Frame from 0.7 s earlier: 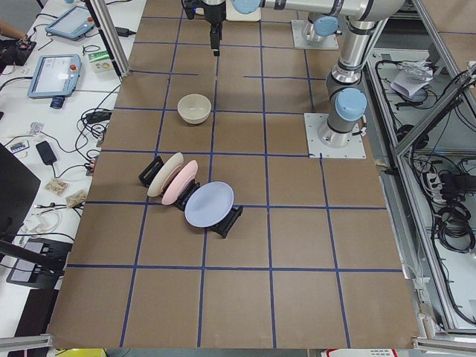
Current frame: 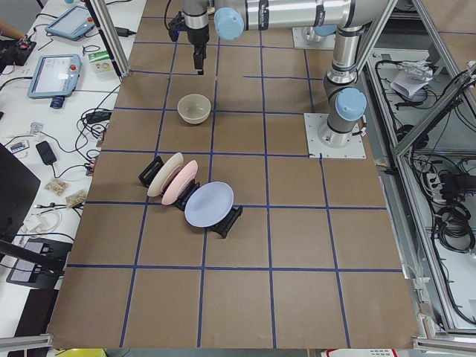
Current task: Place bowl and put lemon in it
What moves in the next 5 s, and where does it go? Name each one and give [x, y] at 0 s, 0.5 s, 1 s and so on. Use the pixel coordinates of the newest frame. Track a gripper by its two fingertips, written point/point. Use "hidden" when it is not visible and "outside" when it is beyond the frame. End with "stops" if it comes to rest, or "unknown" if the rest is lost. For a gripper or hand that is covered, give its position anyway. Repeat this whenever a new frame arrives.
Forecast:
cream bowl: [194, 109] [194, 109] [194, 109] [193, 108] [192, 107] [192, 105] [201, 91] [209, 76] [215, 67] stops
right gripper: [201, 75]/[201, 71] [193, 101]/[194, 95] [185, 126]/[187, 118] [185, 128]/[186, 121] [186, 124]/[187, 119] [188, 119]/[188, 116] [198, 104]/[198, 101] [209, 89]/[209, 86] [213, 79]/[213, 76] [209, 78]/[209, 74] [205, 76]/[205, 72]

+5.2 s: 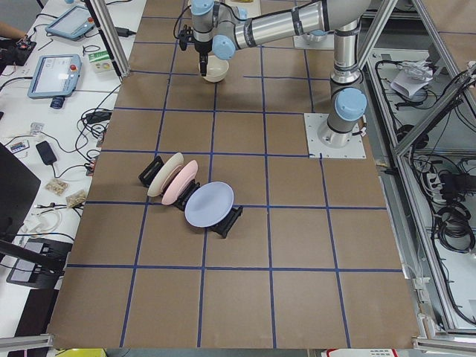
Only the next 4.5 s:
yellow lemon: hidden hidden [207, 30] [210, 54] [212, 61] [213, 68] stops
right gripper: [203, 76]/[204, 71] [210, 69]/[211, 65] [217, 63]/[217, 59] stops
left gripper: outside outside [207, 33]/[208, 27] [209, 57]/[210, 51] [209, 65]/[210, 58] [210, 71]/[210, 64] [207, 61]/[208, 54] [205, 51]/[206, 45] [208, 49]/[208, 43] [213, 51]/[213, 46]

